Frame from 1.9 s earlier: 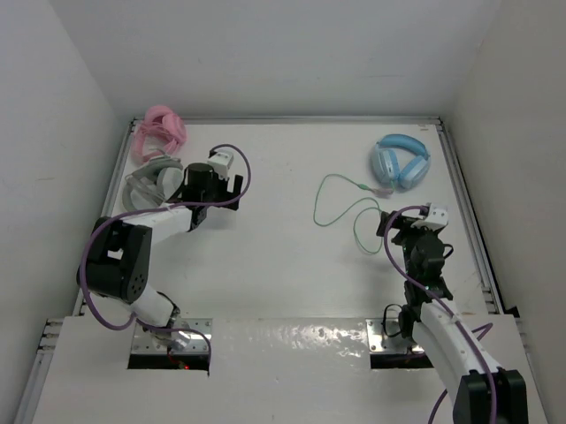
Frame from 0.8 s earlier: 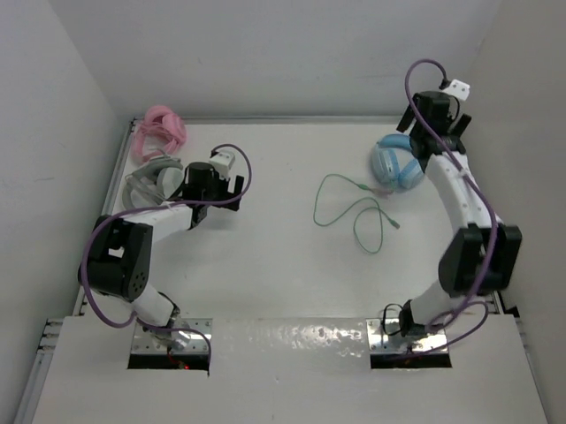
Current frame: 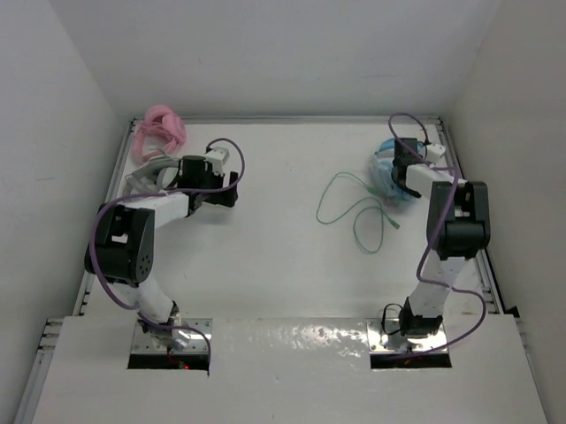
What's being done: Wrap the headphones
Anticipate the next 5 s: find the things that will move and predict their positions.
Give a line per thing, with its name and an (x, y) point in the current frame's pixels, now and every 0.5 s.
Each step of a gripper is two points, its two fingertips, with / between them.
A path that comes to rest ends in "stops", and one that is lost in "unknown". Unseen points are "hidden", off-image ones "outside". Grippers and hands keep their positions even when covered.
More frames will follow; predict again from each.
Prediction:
blue headphones: (398, 170) (354, 190) (319, 201) (305, 204) (298, 202) (267, 139) (258, 128) (251, 106) (246, 113) (274, 164) (285, 190)
green headphone cable: (356, 210) (339, 239) (324, 261) (319, 262) (320, 265) (314, 241) (315, 235) (315, 225) (272, 221) (265, 228) (304, 218)
robot's left gripper: (213, 190)/(237, 197) (225, 194)/(247, 206) (270, 172)/(286, 196) (277, 172)/(291, 185) (275, 174)/(278, 176) (230, 121)/(234, 122) (222, 117)/(225, 117) (212, 99)/(215, 99) (213, 112)/(217, 111) (248, 159)/(251, 160) (264, 163)/(267, 166)
robot's right gripper: (413, 189)/(420, 192) (364, 199)/(374, 199) (351, 208)/(360, 208) (335, 213)/(344, 212) (321, 202)/(356, 193) (313, 231)/(332, 214) (297, 260)/(310, 234) (277, 241)/(284, 235) (223, 242)/(224, 242) (245, 203)/(246, 202) (316, 159)/(316, 159)

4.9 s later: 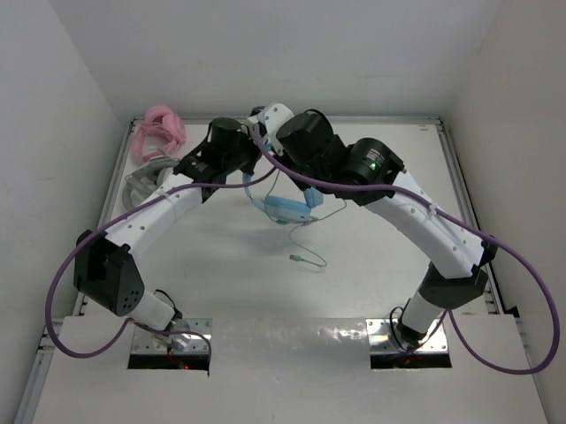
blue headphones: (283, 186) (289, 201) (290, 198) (281, 170) (255, 118) (228, 85) (213, 85) (212, 93) (243, 137) (271, 183) (282, 202)
green headphone cable: (303, 216) (307, 223) (306, 215) (293, 188) (262, 155) (231, 136) (213, 139) (213, 143) (243, 164) (274, 181) (291, 186)
robot's left gripper: (259, 152)/(262, 155) (276, 171)/(278, 175) (277, 170)/(279, 173) (259, 115)/(262, 119) (240, 95)/(243, 96) (194, 89)/(197, 88) (166, 87)/(170, 86) (163, 88)/(167, 87) (207, 115)/(211, 116) (248, 148)/(251, 152) (265, 159)/(267, 163)
robot's right gripper: (298, 164)/(298, 163) (342, 157)/(342, 157) (326, 175)/(348, 161) (294, 220)/(316, 204) (307, 237)/(307, 237) (240, 258)/(240, 257) (239, 266)/(239, 265) (260, 253)/(260, 253) (254, 230)/(254, 230) (349, 135)/(349, 135) (389, 139)/(389, 138)

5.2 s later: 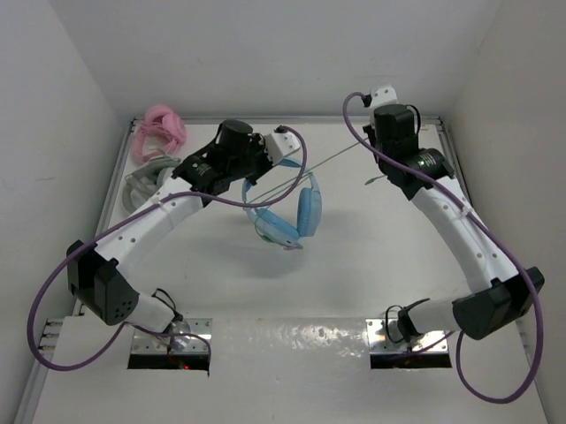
blue headphones: (283, 204) (282, 205) (280, 206) (283, 205) (292, 194) (277, 166) (258, 133) (255, 146) (262, 170) (268, 188) (276, 203)
green headphone cable: (294, 186) (291, 191) (287, 195) (283, 195) (286, 189) (273, 170) (257, 147) (248, 157) (252, 174) (260, 193) (267, 209)
robot's left gripper: (267, 160)/(269, 164) (270, 159)/(272, 163) (266, 160)/(268, 164) (274, 155)/(276, 160) (277, 144)/(280, 149) (249, 123)/(252, 126) (228, 118)/(231, 117) (210, 132)/(214, 131) (226, 147)/(231, 148) (240, 160)/(244, 161) (249, 180)/(253, 182)
robot's right gripper: (390, 141)/(391, 141) (377, 160)/(377, 160) (368, 174)/(368, 174) (344, 182)/(347, 181) (314, 193)/(319, 192) (304, 213)/(305, 212) (266, 218)/(267, 217) (223, 223)/(224, 222) (230, 202)/(231, 201) (259, 189)/(259, 188) (266, 197)/(266, 196)

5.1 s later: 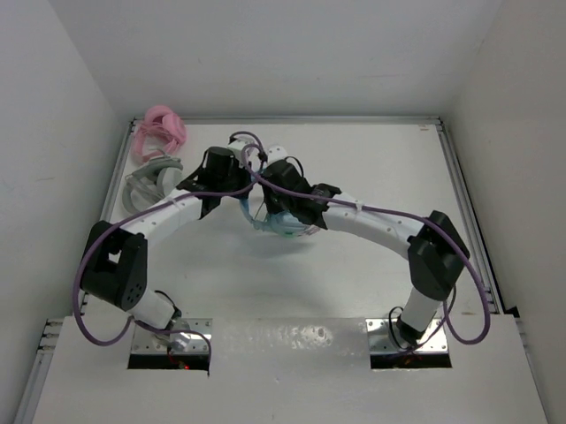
blue headphones: (277, 206) (281, 220) (284, 232) (284, 233) (284, 233) (284, 233) (284, 233) (284, 233) (284, 232) stops
green headphone cable: (268, 212) (272, 225) (275, 245) (277, 246) (277, 246) (277, 246) (277, 246) (276, 245) (275, 238) (274, 232) (277, 228)
robot's left gripper: (250, 186)/(254, 187) (252, 206)/(255, 207) (253, 219)/(256, 219) stops
robot's right gripper: (268, 197)/(269, 197) (274, 210)/(275, 210) (273, 202)/(282, 201) (272, 203)/(286, 194) (280, 243)/(278, 218) (289, 285)/(279, 275) (282, 294)/(274, 287) (277, 294)/(276, 294) (272, 293)/(272, 293) (265, 258)/(265, 258) (272, 223)/(272, 223)

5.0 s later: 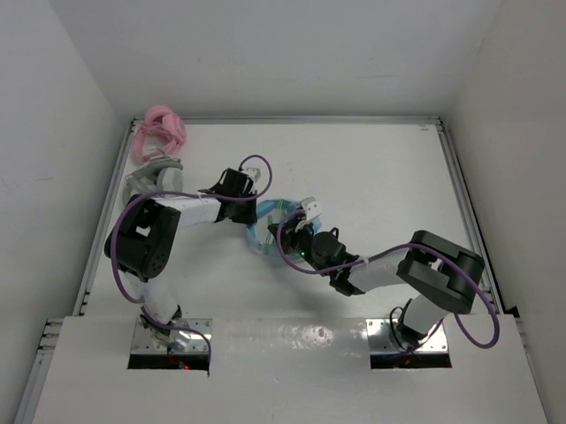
blue headphones: (284, 229) (282, 224) (282, 223) (282, 222) (282, 221) (285, 221) (286, 222) (286, 225) (287, 229) (283, 226) (259, 225)
green headphone cable: (277, 228) (276, 224) (276, 223) (275, 222) (275, 222) (278, 222) (277, 225) (277, 227) (278, 232) (275, 229) (251, 227)
robot's left gripper: (254, 220)/(257, 221) (252, 217)/(256, 217) (252, 215)/(255, 215) (252, 214)/(255, 214) (251, 208)/(255, 209) (255, 209)/(258, 210) (254, 208)/(257, 209) (256, 212)/(259, 213) (256, 217)/(259, 218) (258, 214)/(261, 215) (240, 204)/(243, 205)
robot's right gripper: (270, 224)/(271, 224) (279, 213)/(279, 213) (273, 208)/(274, 208) (274, 208)/(275, 208) (277, 210)/(278, 210) (289, 214)/(289, 214) (272, 214)/(273, 214) (275, 214)/(278, 214) (285, 208)/(288, 207) (280, 199)/(300, 190) (308, 218)/(339, 206)

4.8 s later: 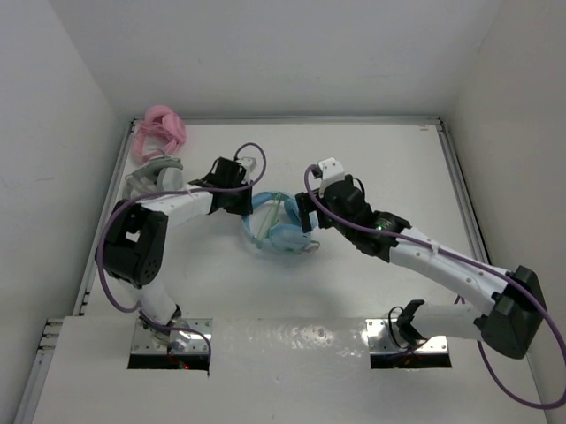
blue headphones: (280, 223) (224, 228) (173, 242) (141, 257) (137, 255) stops
green headphone cable: (272, 225) (216, 230) (165, 243) (133, 257) (128, 255) stops
robot's left gripper: (250, 211)/(253, 211) (206, 205)/(209, 206) (127, 235)/(131, 235) (105, 250)/(109, 250) (91, 245)/(113, 245) (78, 226)/(108, 226) (199, 163)/(224, 177) (264, 197)/(284, 214) (271, 199)/(291, 216) (224, 168)/(249, 180) (83, 172)/(117, 167)
robot's right gripper: (300, 212)/(331, 199) (305, 216)/(336, 204) (296, 218)/(325, 206) (293, 219)/(322, 206) (294, 219)/(323, 206) (296, 221)/(326, 207) (341, 224)/(374, 220) (357, 234)/(390, 233) (359, 233)/(393, 234) (360, 232)/(393, 233) (362, 228)/(396, 228)

